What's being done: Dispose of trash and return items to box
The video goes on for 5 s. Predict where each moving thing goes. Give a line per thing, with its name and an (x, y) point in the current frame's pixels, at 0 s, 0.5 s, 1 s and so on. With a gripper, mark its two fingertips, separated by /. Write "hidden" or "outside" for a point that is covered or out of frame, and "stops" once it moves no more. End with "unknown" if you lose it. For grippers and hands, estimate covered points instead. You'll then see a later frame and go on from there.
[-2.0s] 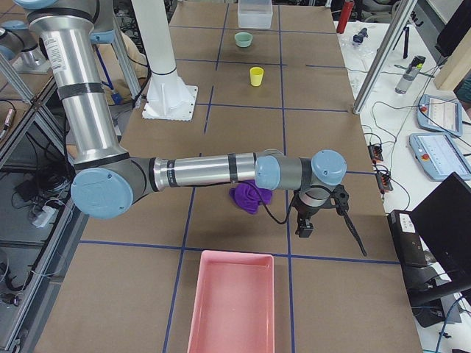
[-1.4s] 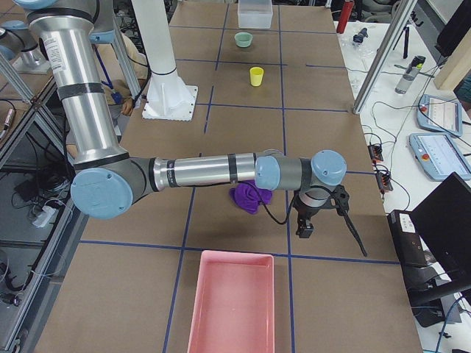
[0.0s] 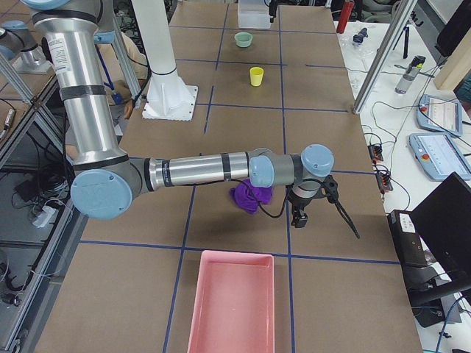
yellow cup: (256, 76) (256, 76) (256, 76) (256, 76) (256, 76) (257, 75) (262, 68) (266, 61) (270, 29) (271, 4) (265, 6)
robot's left gripper: (273, 21)/(271, 26) (259, 52)/(259, 58) (251, 65)/(252, 72) (251, 67)/(251, 74) (253, 69)/(252, 76) (254, 72)/(254, 78) (255, 76)/(255, 78) (264, 63)/(264, 63) (275, 24)/(275, 24) outside outside
robot's right gripper: (288, 200)/(294, 224) (287, 197)/(293, 220) (286, 196)/(292, 219) (284, 195)/(290, 219) (284, 195)/(289, 219) (284, 195)/(289, 219) (283, 196)/(289, 219) (283, 195)/(288, 218) (282, 193)/(287, 216) stops

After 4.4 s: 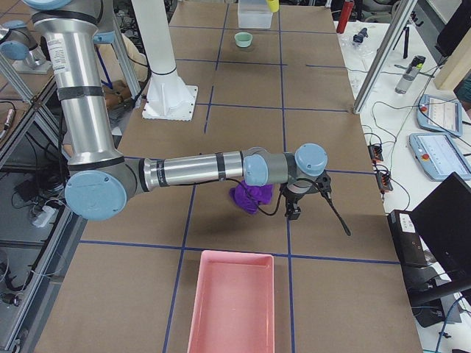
yellow cup: (273, 4) (266, 5) (259, 7) (254, 9) (253, 12) stops
robot's left gripper: (274, 4)/(274, 5) outside (257, 5)/(257, 5) (254, 13)/(254, 13) (253, 15)/(253, 15) (255, 13)/(252, 15) outside/(254, 3) outside outside stops
robot's right gripper: (282, 192)/(288, 215) (282, 191)/(287, 214) (281, 190)/(287, 214) (281, 190)/(286, 213) (280, 190)/(286, 213) (280, 189)/(286, 212) (278, 183)/(282, 206) (258, 170)/(259, 191) (253, 172)/(253, 191) (250, 183)/(250, 196) (252, 178)/(252, 179)

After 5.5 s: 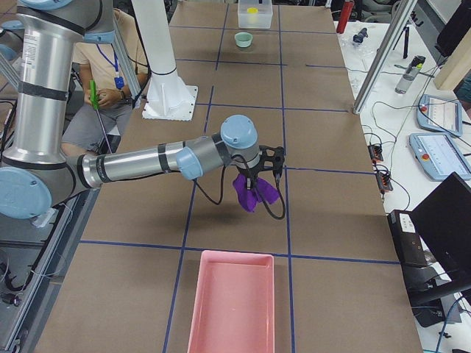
light green bowl: (244, 40) (244, 40) (244, 40) (244, 40) (244, 40) (243, 40) (243, 40) (246, 29) (249, 16) (251, 8) (251, 4)
purple cloth: (255, 192) (245, 237) (236, 282) (229, 319) stops
robot's left gripper: (263, 3)/(260, 6) (263, 7)/(260, 10) (263, 17)/(261, 21) (253, 25)/(252, 31) (245, 30)/(242, 35) (242, 34)/(239, 39) (241, 39)/(240, 42) (241, 39)/(241, 40) (249, 23)/(249, 24) outside outside
robot's right gripper: (255, 181)/(255, 182) (251, 238)/(251, 240) (243, 296)/(243, 298) (237, 293)/(239, 308) (260, 236)/(264, 264) (264, 216)/(268, 243) (263, 217)/(267, 243) stops

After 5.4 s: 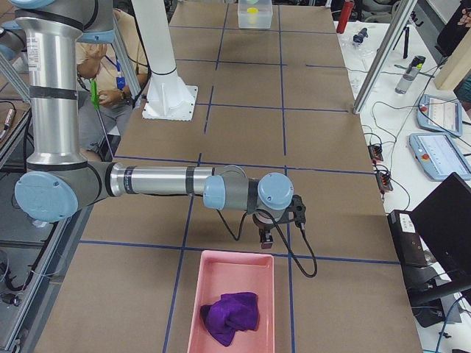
robot's left gripper: outside (250, 0)/(250, 1) outside outside outside outside outside/(263, 0) outside/(262, 1) stops
robot's right gripper: (260, 215)/(263, 241) (258, 217)/(261, 243) (258, 217)/(261, 243) (268, 207)/(271, 232) (280, 198)/(283, 223) (283, 191)/(286, 215) (275, 188)/(278, 212) (273, 191)/(276, 215) (271, 195)/(273, 219) (269, 197)/(271, 221) (267, 198)/(269, 222)

